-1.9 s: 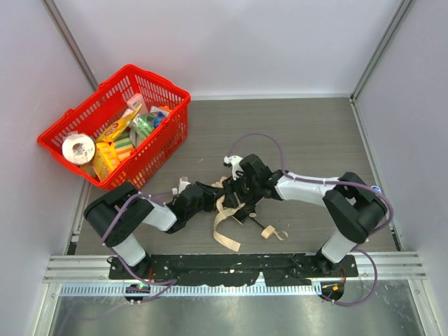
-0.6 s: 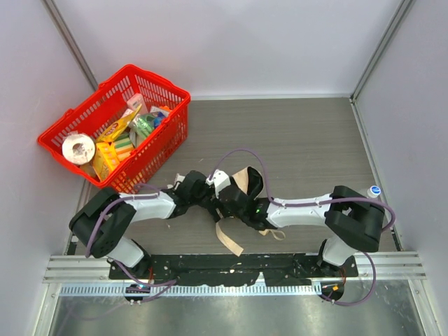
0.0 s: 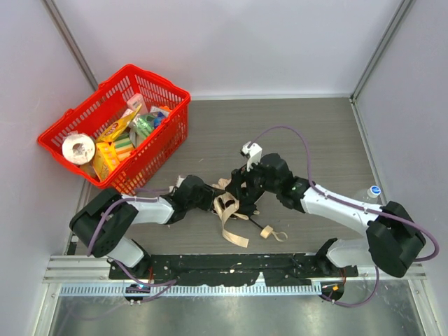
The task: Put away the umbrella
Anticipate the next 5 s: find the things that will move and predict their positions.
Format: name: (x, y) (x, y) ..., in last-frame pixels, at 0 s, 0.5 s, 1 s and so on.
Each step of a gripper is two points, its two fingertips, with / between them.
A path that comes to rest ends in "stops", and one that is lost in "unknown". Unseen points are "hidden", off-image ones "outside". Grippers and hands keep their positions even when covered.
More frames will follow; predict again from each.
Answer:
robot's left gripper: (221, 199)/(224, 193) (222, 200)/(225, 193) (219, 200)/(222, 193) (211, 203)/(219, 184) (209, 200)/(219, 184) (216, 194)/(225, 178) (219, 189)/(222, 184) (220, 192)/(223, 187) (219, 193)/(222, 187) (214, 197)/(225, 179) (219, 191)/(225, 183)
robot's right gripper: (227, 188)/(242, 177) (220, 210)/(233, 196) (220, 206)/(233, 194) (222, 198)/(228, 193) (220, 195)/(225, 192) (219, 197)/(222, 194) (220, 195)/(223, 193) (221, 205)/(233, 195) (225, 198)/(230, 194) (222, 197)/(227, 193) (220, 196)/(223, 196)

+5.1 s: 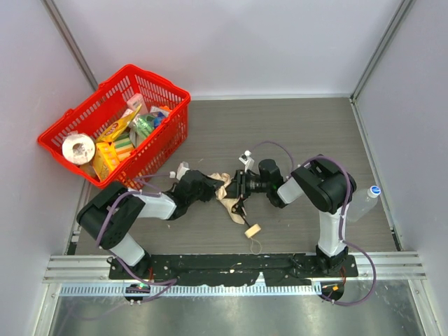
robot's left gripper: (220, 188)/(222, 184) (221, 191)/(224, 186) (222, 194)/(225, 187) (217, 197)/(228, 179) (221, 195)/(228, 186) (223, 194)/(226, 188) (223, 197)/(227, 190) (219, 196)/(229, 180) (216, 195)/(226, 184) (222, 195)/(226, 190) (223, 199)/(226, 193)
robot's right gripper: (219, 197)/(222, 196) (220, 203)/(232, 197) (225, 203)/(235, 196) (222, 200)/(229, 195) (221, 203)/(225, 201) (220, 203)/(229, 200) (226, 206)/(236, 198) (223, 203)/(231, 197) (220, 206)/(225, 203) (222, 209)/(232, 203) (224, 209)/(237, 198)

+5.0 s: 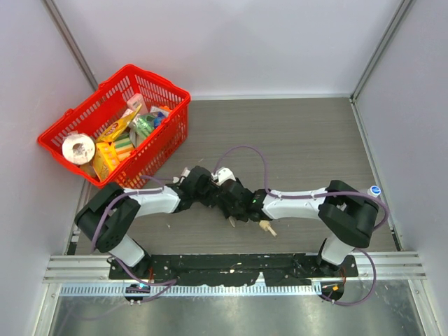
robot's right gripper: (224, 208)/(237, 198) (228, 203)/(234, 198) (228, 205)/(232, 202) (227, 207)/(235, 202) (227, 213)/(238, 201) (227, 206)/(232, 201) (226, 207)/(230, 205) (228, 207)/(237, 203) (230, 210)/(239, 202) (227, 204)/(232, 201) (224, 206)/(228, 206)

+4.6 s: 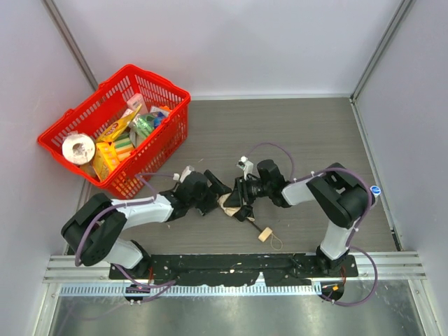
beige and black folding umbrella: (239, 208) (237, 208) (235, 209) (235, 209) (235, 211) (230, 214) (226, 214) (224, 211) (224, 198) (222, 205) (220, 210)
robot's left gripper: (216, 205)/(230, 190) (224, 197)/(228, 194) (222, 202)/(227, 197) (220, 202)/(225, 196) (213, 207)/(226, 194) (215, 204)/(224, 196) (217, 203)/(221, 200) (214, 195)/(218, 192) (214, 182)/(217, 177) (215, 177)/(219, 172) (214, 193)/(218, 189)
robot's right gripper: (225, 206)/(229, 204) (224, 206)/(228, 206) (222, 212)/(234, 203) (225, 204)/(230, 201) (228, 206)/(233, 204) (225, 206)/(229, 206) (225, 201)/(233, 201) (234, 182)/(245, 181) (241, 193)/(252, 196) (251, 171)/(269, 168) (228, 181)/(239, 176)

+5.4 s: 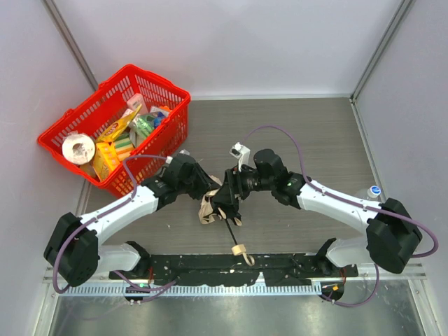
beige and black folding umbrella: (220, 207) (218, 209) (216, 212) (215, 212) (218, 214) (225, 217) (225, 212) (226, 211) (225, 211) (222, 213) (220, 213)
robot's left gripper: (215, 190)/(219, 186) (210, 196)/(214, 192) (205, 201)/(210, 196) (204, 197)/(208, 192) (206, 203)/(217, 190) (210, 200)/(225, 185) (208, 197)/(225, 182) (218, 191)/(228, 182) (219, 193)/(225, 186) (214, 199)/(221, 192) (210, 201)/(217, 192)
robot's right gripper: (214, 199)/(223, 192) (204, 204)/(216, 194) (205, 210)/(218, 198) (208, 203)/(213, 198) (216, 207)/(220, 204) (222, 208)/(226, 205) (219, 196)/(223, 193) (216, 196)/(219, 194) (214, 204)/(222, 197) (209, 214)/(222, 201) (214, 208)/(218, 204)

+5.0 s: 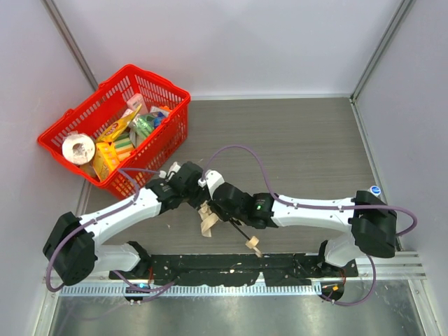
beige and black folding umbrella: (220, 213) (221, 208) (221, 204) (223, 195) (224, 177) (226, 167) (224, 170) (222, 162) (223, 155) (224, 153) (226, 152)
robot's left gripper: (210, 200)/(216, 192) (211, 196)/(225, 181) (215, 186)/(222, 180) (217, 177)/(223, 170) (215, 157)/(219, 150) (220, 144)/(223, 136) (219, 155)/(224, 147) (217, 146)/(218, 138) (220, 136)/(219, 130) (221, 132)/(218, 127) (226, 133)/(222, 128)
robot's right gripper: (214, 208)/(217, 205) (211, 200)/(216, 197) (210, 198)/(213, 196) (217, 184)/(228, 182) (237, 154)/(249, 158) (236, 166)/(246, 159) (214, 180)/(230, 168) (253, 166)/(267, 174) (234, 170)/(233, 190) (231, 175)/(229, 190) (226, 177)/(225, 184)

